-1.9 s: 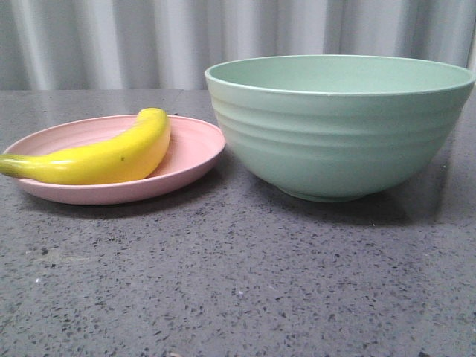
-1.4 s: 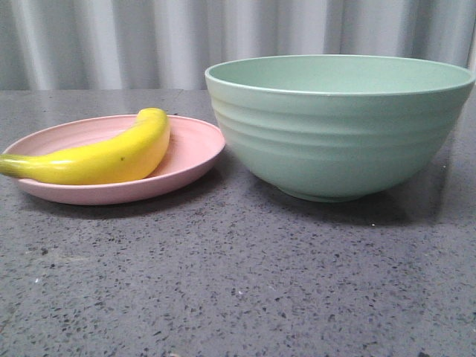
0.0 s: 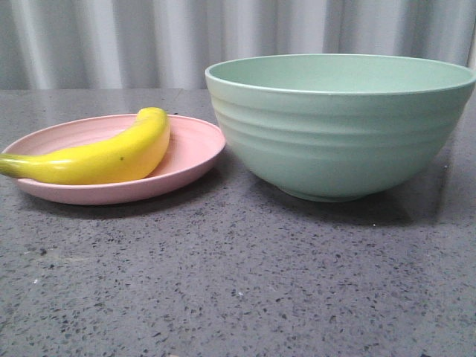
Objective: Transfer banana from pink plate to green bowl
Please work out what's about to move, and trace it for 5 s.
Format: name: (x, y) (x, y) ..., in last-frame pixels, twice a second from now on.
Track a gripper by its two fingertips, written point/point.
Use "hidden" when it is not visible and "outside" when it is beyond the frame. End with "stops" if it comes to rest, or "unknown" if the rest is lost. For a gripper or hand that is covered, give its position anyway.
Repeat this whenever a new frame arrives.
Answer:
yellow banana: (103, 155) (103, 155) (103, 155) (103, 155) (103, 155) (103, 155) (99, 155) (96, 121) (174, 37) (247, 32) (261, 39)
left gripper: outside outside outside (22, 4)/(1, 4) (75, 81)/(35, 80) (124, 168)/(73, 152) (128, 181)/(88, 160) (140, 145)/(100, 126) (235, 55)/(192, 40) (324, 53)/(272, 35) (343, 54)/(281, 36)

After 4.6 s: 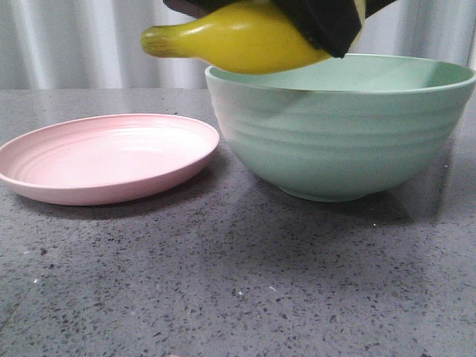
yellow banana: (260, 36) (262, 39) (280, 25) (300, 40) (320, 78) (327, 93) stops
right gripper: (321, 7)/(361, 19) (321, 5)/(360, 16) outside outside (315, 39)/(358, 59) outside outside outside outside outside outside

